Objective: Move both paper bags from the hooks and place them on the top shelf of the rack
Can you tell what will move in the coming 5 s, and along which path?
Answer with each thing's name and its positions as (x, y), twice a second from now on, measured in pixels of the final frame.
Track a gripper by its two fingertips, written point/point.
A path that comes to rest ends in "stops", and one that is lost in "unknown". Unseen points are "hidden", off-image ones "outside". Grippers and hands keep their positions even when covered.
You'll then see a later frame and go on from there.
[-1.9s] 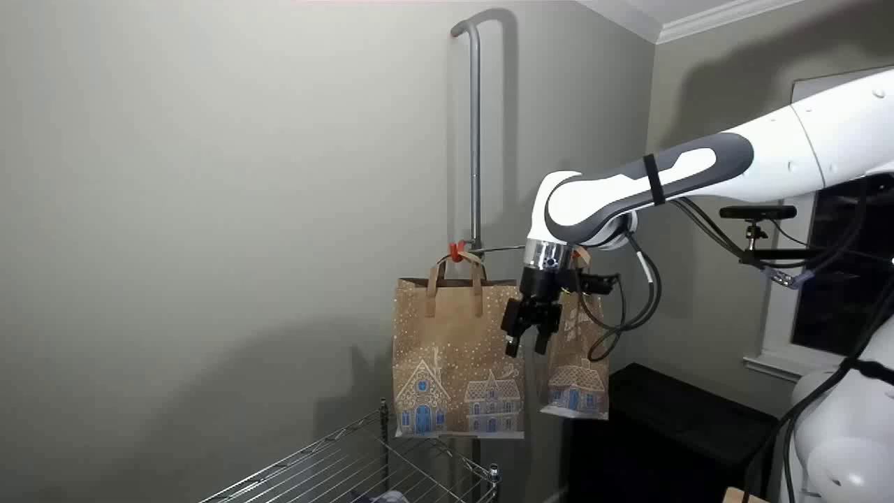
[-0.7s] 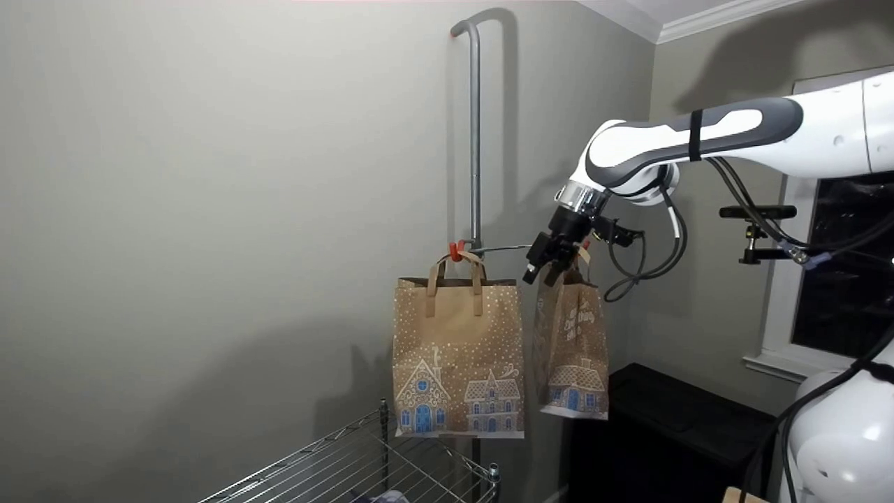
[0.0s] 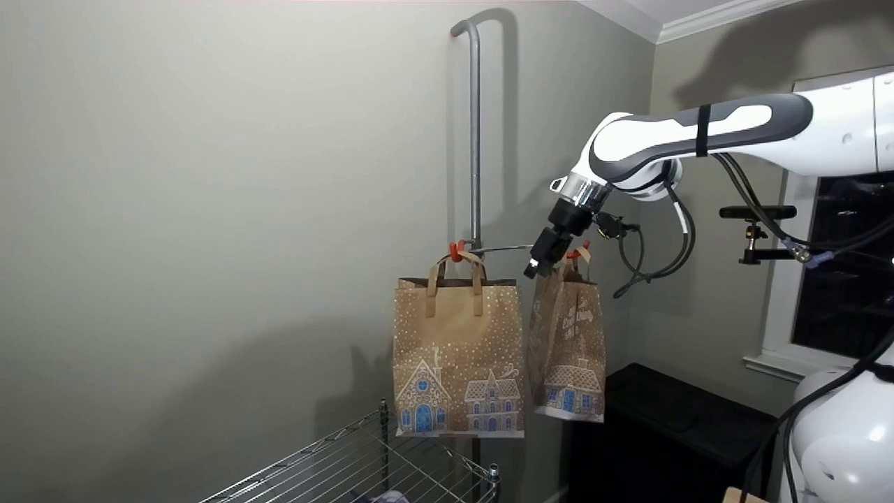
brown paper bag with house print: (458, 355) (458, 355) (458, 355) (458, 355) (458, 355) (458, 355) (459, 354) (457, 349) (449, 341) (459, 325) (450, 334)
gripper: (542, 276)/(529, 277) (519, 257)/(507, 264) (495, 269)/(490, 278) (489, 252)/(491, 267) (480, 249)/(483, 264) (471, 258)/(475, 273) (465, 265)/(468, 276) (465, 264)/(465, 267) (462, 263)/(462, 264) (470, 239)/(470, 240) (457, 239)/(457, 240)

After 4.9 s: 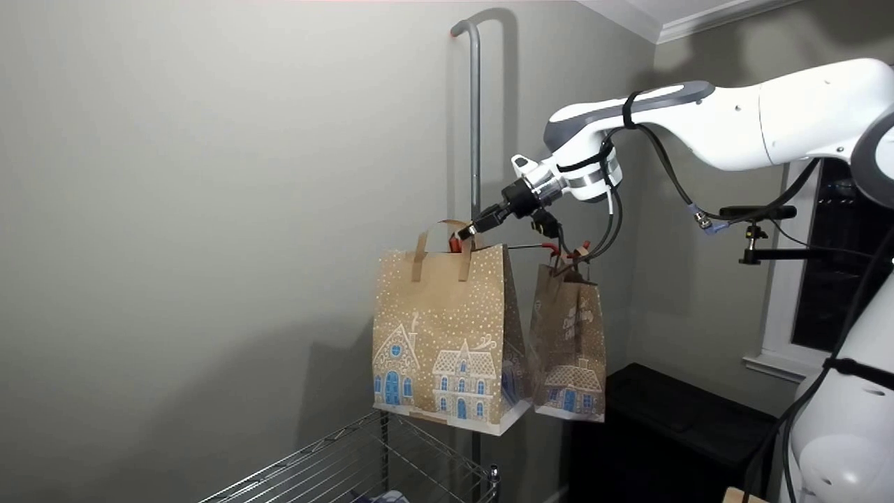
brown paper bag with house print: (448, 333) (456, 343) (444, 347) (429, 374) (417, 371) (404, 356) (394, 357) (387, 371) (365, 387) (343, 403) (312, 408)
gripper: (460, 238)/(460, 238) (452, 247)/(453, 247) (448, 240)/(448, 241) (433, 278)/(433, 278) (429, 278)/(430, 279) (403, 243)/(403, 244) (398, 262)/(398, 262) (355, 255)/(353, 256) (339, 266)/(337, 267) (310, 288)/(308, 288) (278, 313)/(276, 314)

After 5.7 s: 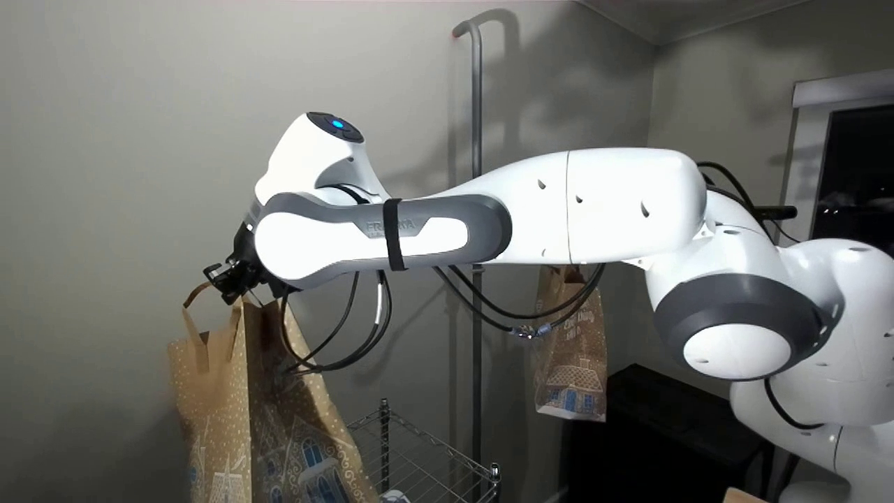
brown paper bag with house print: (270, 415) (257, 389) (284, 402) (278, 416) stops
gripper: (232, 299)/(229, 299) (249, 267)/(247, 268) (257, 279)/(254, 280) (266, 285)/(252, 293) (276, 271)/(241, 291) (291, 227)/(250, 248) (368, 205)/(334, 220) (423, 239)/(393, 251) (464, 271)/(438, 279) (542, 297)/(516, 304) (566, 278)/(537, 280)

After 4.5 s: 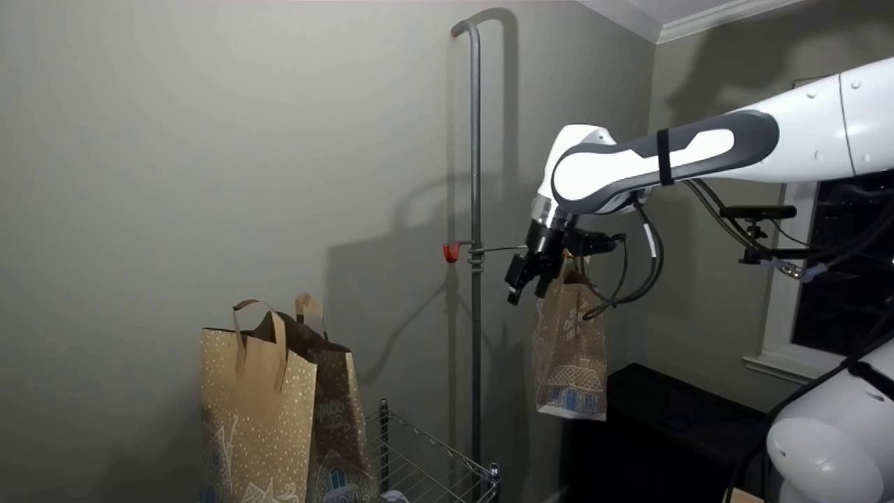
gripper: (538, 297)/(512, 303) (565, 279)/(536, 282) (587, 271)/(554, 273) (594, 267)/(559, 268) (596, 263)/(562, 264) (593, 260)/(561, 261) (586, 253)/(554, 250) (582, 260)/(550, 257) (590, 264)/(557, 262) (593, 264)/(562, 263) (591, 262)/(568, 262)

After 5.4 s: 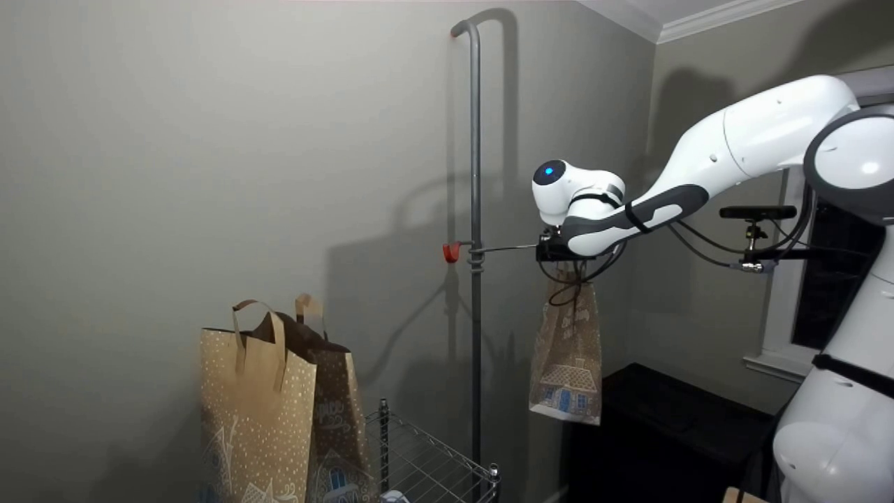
brown paper bag with house print: (567, 345) (564, 343) (561, 341) (561, 342) (563, 342) (555, 340) (569, 329) (565, 324) (609, 316) (579, 333) (559, 339)
gripper: (589, 256)/(557, 257) (586, 256)/(554, 258) (583, 260)/(558, 261) (585, 255)/(554, 257) (580, 257)/(558, 259) (572, 258)/(565, 259) (569, 249)/(568, 249) (578, 239)/(577, 239) (600, 233)/(599, 233) (591, 242)/(590, 242) (567, 234)/(566, 234)

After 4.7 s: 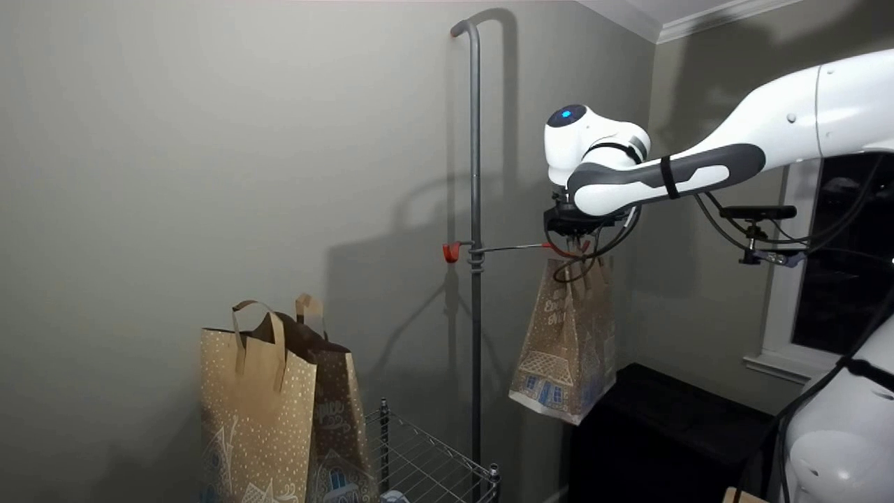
brown paper bag with house print: (568, 338) (553, 341) (532, 361) (514, 379) (464, 384) (416, 384) (399, 382) (396, 388) (408, 398) stops
gripper: (578, 242)/(577, 242) (558, 234)/(557, 234) (524, 249)/(523, 249) (495, 258)/(494, 258) (444, 254)/(444, 254) (401, 263)/(401, 264) (382, 260)/(381, 260) (387, 255)/(380, 262) (396, 239)/(380, 254) (399, 228)/(379, 244) (412, 220)/(392, 234)

